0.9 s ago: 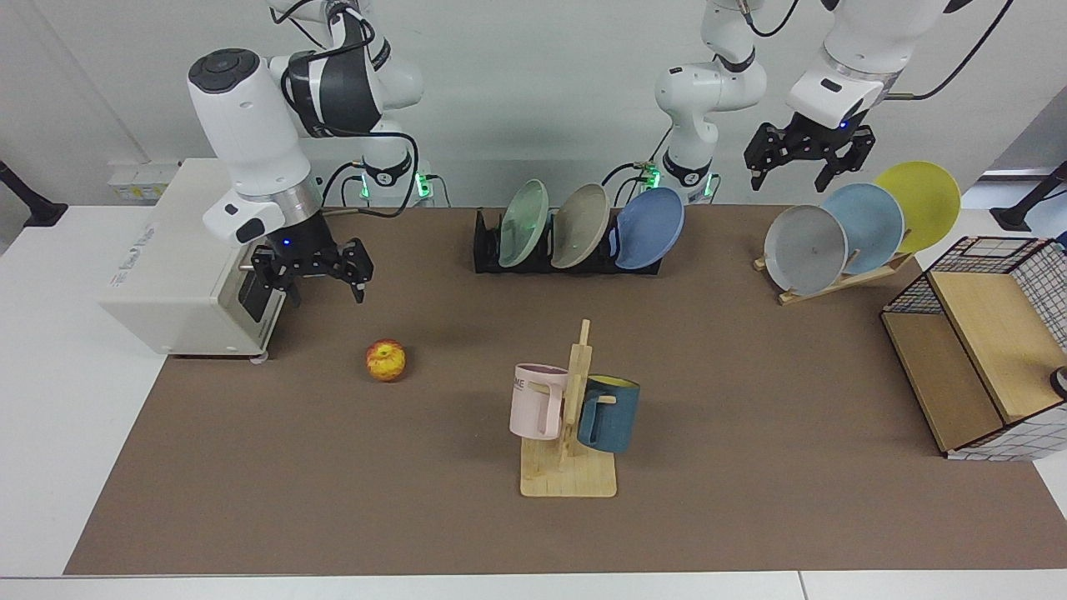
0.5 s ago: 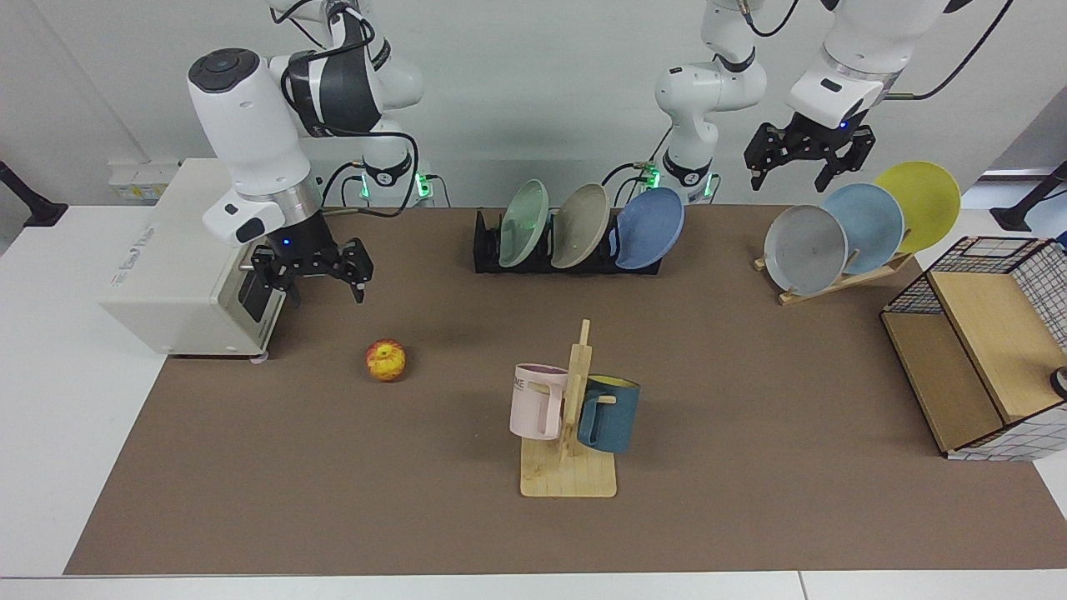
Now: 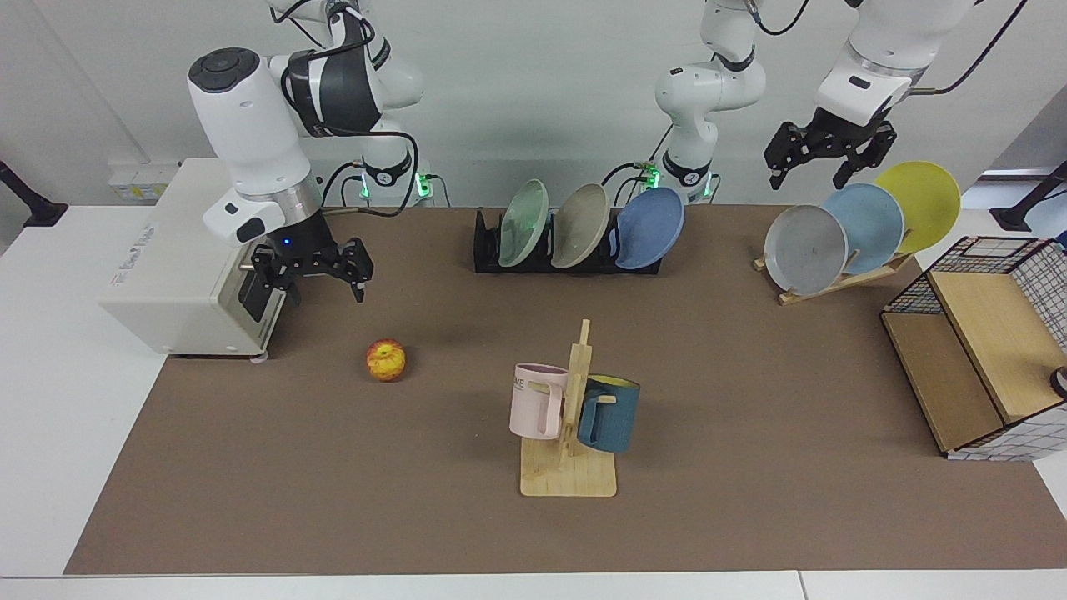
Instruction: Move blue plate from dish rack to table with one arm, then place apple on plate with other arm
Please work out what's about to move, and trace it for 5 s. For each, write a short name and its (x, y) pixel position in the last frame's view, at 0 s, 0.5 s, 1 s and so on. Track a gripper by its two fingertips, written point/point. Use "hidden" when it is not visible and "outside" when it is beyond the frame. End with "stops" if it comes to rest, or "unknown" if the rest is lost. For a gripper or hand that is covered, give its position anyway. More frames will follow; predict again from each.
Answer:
blue plate: (647, 228) (647, 228) (647, 228) (647, 228) (647, 228) (647, 228) (647, 228) (646, 228) (650, 227) (665, 225) (636, 275)
left gripper: (297, 303)/(360, 303) (297, 303)/(360, 302) (297, 303)/(360, 302) (299, 302)/(361, 301) (301, 303)/(362, 300) (307, 305)/(369, 300) (318, 321)/(379, 315) (334, 356)/(394, 349) (355, 383)/(411, 377) (361, 382)/(411, 377) (362, 371)/(404, 368)
right gripper: (775, 188)/(837, 188) (783, 182)/(846, 180) (770, 185)/(832, 185) (752, 191)/(814, 192) (704, 202)/(758, 206) (671, 211)/(720, 216) (660, 215)/(700, 219) (663, 216)/(683, 218) (673, 212)/(683, 214) (694, 212)/(704, 212) (669, 261)/(675, 266)

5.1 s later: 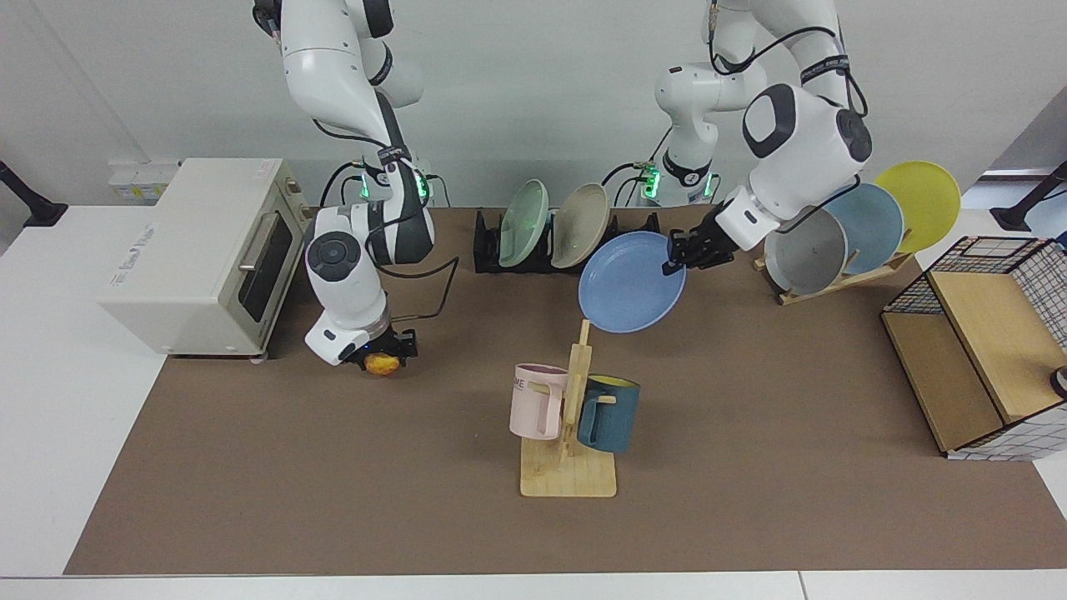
blue plate: (632, 282) (576, 317) (524, 340) (502, 353) stops
red-yellow apple: (382, 355) (372, 342) (356, 317) (356, 311) (364, 309) (404, 305) (458, 310) (495, 333) (503, 347) stops
left gripper: (362, 370)/(403, 367) (352, 357)/(396, 352) (336, 330)/(383, 325) (336, 325)/(382, 320) (344, 324)/(390, 319) (382, 318)/(428, 315) (438, 323)/(480, 321) (475, 345)/(515, 343) (475, 356)/(526, 354) (450, 345)/(506, 342) (353, 349)/(414, 343)
right gripper: (665, 268)/(670, 273) (609, 304)/(614, 311) (556, 324)/(561, 330) (532, 331)/(556, 342) (556, 316)/(594, 327) (639, 268)/(690, 274) (715, 228)/(773, 229) (745, 218)/(807, 219) (757, 218)/(819, 218) stops

